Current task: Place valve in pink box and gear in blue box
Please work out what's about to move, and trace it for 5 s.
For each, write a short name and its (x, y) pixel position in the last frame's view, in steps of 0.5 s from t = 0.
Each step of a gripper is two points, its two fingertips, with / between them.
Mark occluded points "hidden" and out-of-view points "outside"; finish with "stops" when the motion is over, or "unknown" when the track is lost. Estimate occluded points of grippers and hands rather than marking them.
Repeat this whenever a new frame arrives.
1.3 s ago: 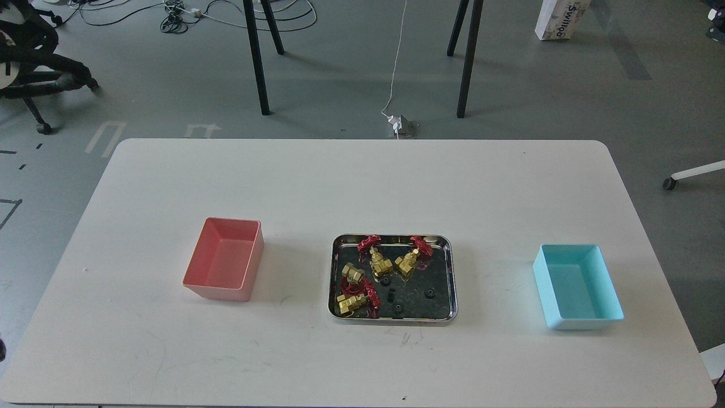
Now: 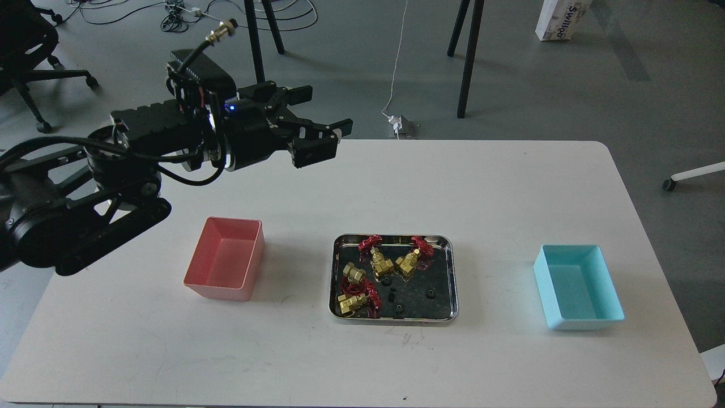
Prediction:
brass valve with red handwheel: (353, 278) (353, 278) (353, 278) (353, 278) (358, 248) (338, 191) (249, 209) (225, 233) (227, 252) stops
robot's left gripper: (344, 145)/(308, 115) (352, 265)/(323, 231) (368, 292)/(338, 262) (363, 288)/(340, 267) (345, 281)/(338, 276) (346, 198)/(337, 195) (226, 225)/(217, 223) (230, 250)/(207, 245) (229, 191)/(193, 195) outside outside
robot's right gripper: outside outside outside outside outside outside outside outside outside (418, 91)/(454, 102) (382, 286)/(412, 258)

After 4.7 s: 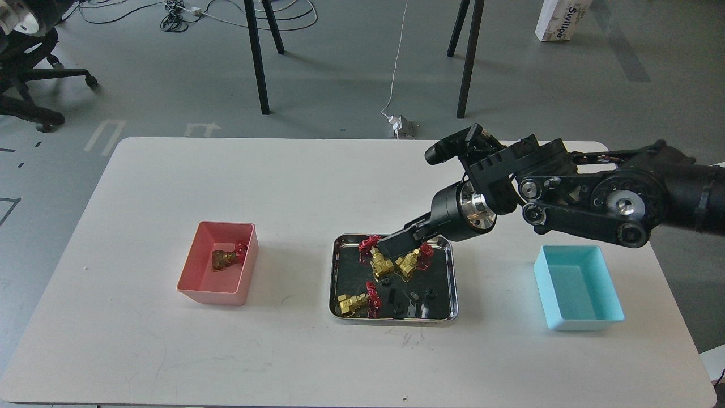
small black gear: (431, 294) hidden hidden hidden hidden hidden hidden hidden hidden (563, 303) (556, 307)
robot's right gripper: (380, 240)/(415, 220) (384, 311)/(410, 282) (394, 309)/(417, 282) (407, 301)/(429, 276) (411, 305)/(428, 284) (416, 299)/(424, 289) (417, 289)/(419, 286) (450, 183)/(453, 182) (579, 253)/(582, 253) (545, 288)/(582, 285) outside/(589, 28)

